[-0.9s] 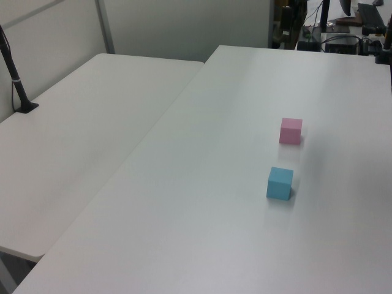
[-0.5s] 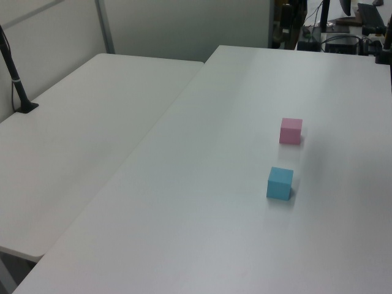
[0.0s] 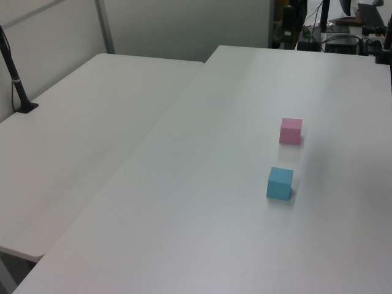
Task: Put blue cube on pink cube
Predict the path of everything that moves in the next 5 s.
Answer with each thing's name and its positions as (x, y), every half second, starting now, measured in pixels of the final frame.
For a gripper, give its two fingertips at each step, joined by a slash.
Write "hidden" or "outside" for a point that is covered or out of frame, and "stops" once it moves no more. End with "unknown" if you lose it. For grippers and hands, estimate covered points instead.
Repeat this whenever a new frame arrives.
blue cube: (280, 183) (280, 183) (280, 183) (280, 183) (280, 183) (280, 183) (280, 183) (280, 183) (280, 183) (279, 183) (281, 162)
gripper: (297, 32)/(289, 44) (297, 27)/(288, 39) (296, 28)/(287, 39) (294, 36)/(286, 47) (292, 60)/(288, 73) (293, 103)/(292, 120) (285, 141)/(281, 159) (283, 161)/(279, 180) (283, 169)/(280, 190) (283, 177)/(281, 190) (284, 158)/(282, 171)

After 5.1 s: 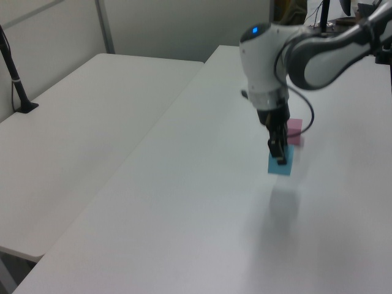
blue cube: (281, 159) (288, 111) (284, 80) (288, 71) (296, 86) (294, 93) (291, 104) (289, 113) (290, 116) stops
gripper: (285, 152)/(282, 165) (292, 104)/(290, 116) (288, 74)/(284, 83) (291, 61)/(287, 69) (300, 81)/(298, 89) (299, 86)/(297, 94) (294, 100)/(291, 108) (293, 106)/(290, 115) (294, 110)/(292, 119) (295, 106)/(291, 121) (287, 96)/(281, 110)

